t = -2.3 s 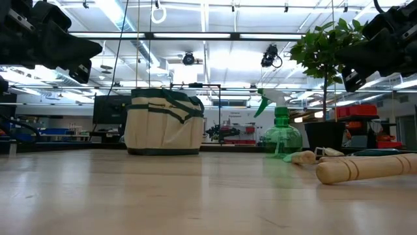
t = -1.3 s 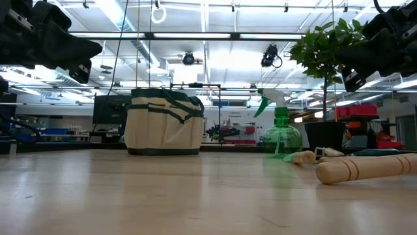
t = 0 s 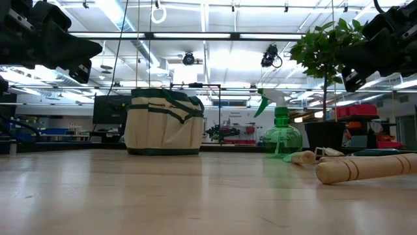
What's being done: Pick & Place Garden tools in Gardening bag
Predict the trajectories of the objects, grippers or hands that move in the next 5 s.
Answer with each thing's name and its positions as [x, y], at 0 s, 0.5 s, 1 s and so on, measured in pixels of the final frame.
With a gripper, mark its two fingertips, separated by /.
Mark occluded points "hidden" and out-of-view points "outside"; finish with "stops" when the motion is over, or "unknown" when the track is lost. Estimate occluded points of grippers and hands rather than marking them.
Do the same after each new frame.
robot's right gripper: [336, 55]/[334, 56] [331, 58]/[330, 59] [328, 59]/[327, 60] [328, 43]/[327, 43] [328, 16]/[328, 16] outside outside outside/[300, 1] [292, 16]/[293, 20] [281, 31]/[284, 42] [278, 34]/[282, 48]

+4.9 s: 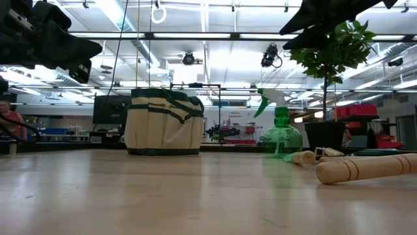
green spray bottle: [281, 127] [281, 127] [281, 127] [281, 127] [281, 127] [281, 127] [281, 127] [281, 127] [281, 127] [280, 126] [266, 113]
robot's right gripper: [279, 34]/[282, 47] [289, 52]/[291, 61] [301, 77]/[302, 82] [293, 97]/[295, 101] [294, 106]/[296, 108] [293, 109]/[295, 111] [284, 113]/[286, 113] [276, 115]/[280, 115] [273, 115]/[276, 115] [273, 115]/[276, 115] [258, 98]/[261, 100]

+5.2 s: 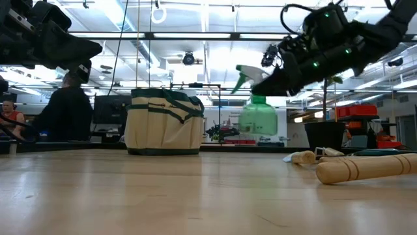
green spray bottle: [257, 104] [239, 76] [242, 59] [246, 43] [249, 27] [248, 47] [244, 56] [245, 54] [245, 54] [248, 55] [252, 57]
robot's left gripper: [102, 51]/[100, 49] [102, 51]/[100, 49] [102, 51]/[100, 49] [102, 51]/[100, 49] [103, 51]/[101, 49] [102, 35]/[100, 33] [103, 10]/[101, 7] outside outside outside outside
robot's right gripper: [250, 90]/[253, 92] [235, 59]/[236, 64] [231, 31]/[232, 37] [234, 11]/[235, 18] [240, 9]/[240, 17] [234, 36]/[235, 43] [231, 36]/[232, 43] [232, 36]/[232, 43] [233, 36]/[233, 43] [237, 39]/[237, 46] [238, 40]/[238, 47]

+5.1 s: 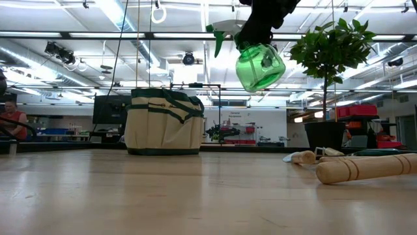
robot's left gripper: outside [195, 1]/outside outside [213, 17]/outside [223, 26]/[225, 8] [228, 36]/[230, 19] [230, 38]/[232, 24] [230, 36]/[232, 29] [230, 35]/[231, 30] stops

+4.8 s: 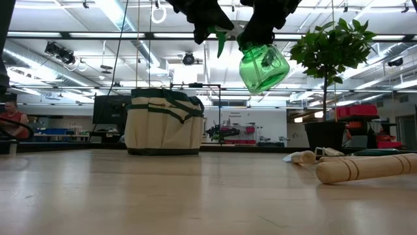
green spray bottle: [255, 57] [249, 59] [221, 54] [191, 49] [171, 52] [160, 59] [159, 65] [158, 70] [154, 95] [155, 99] [152, 108]
robot's left gripper: [231, 32]/[231, 28] [225, 33]/[226, 29] [200, 28]/[201, 24] [173, 22]/[174, 18] [153, 29]/[156, 26] [149, 34]/[151, 32] [151, 42]/[154, 40] [152, 44]/[154, 42] [149, 68]/[152, 67] [149, 74]/[152, 73] [151, 81]/[153, 79]
robot's right gripper: [241, 42]/[240, 51] [247, 31]/[245, 45] [254, 24]/[252, 35] [253, 25]/[252, 33] stops

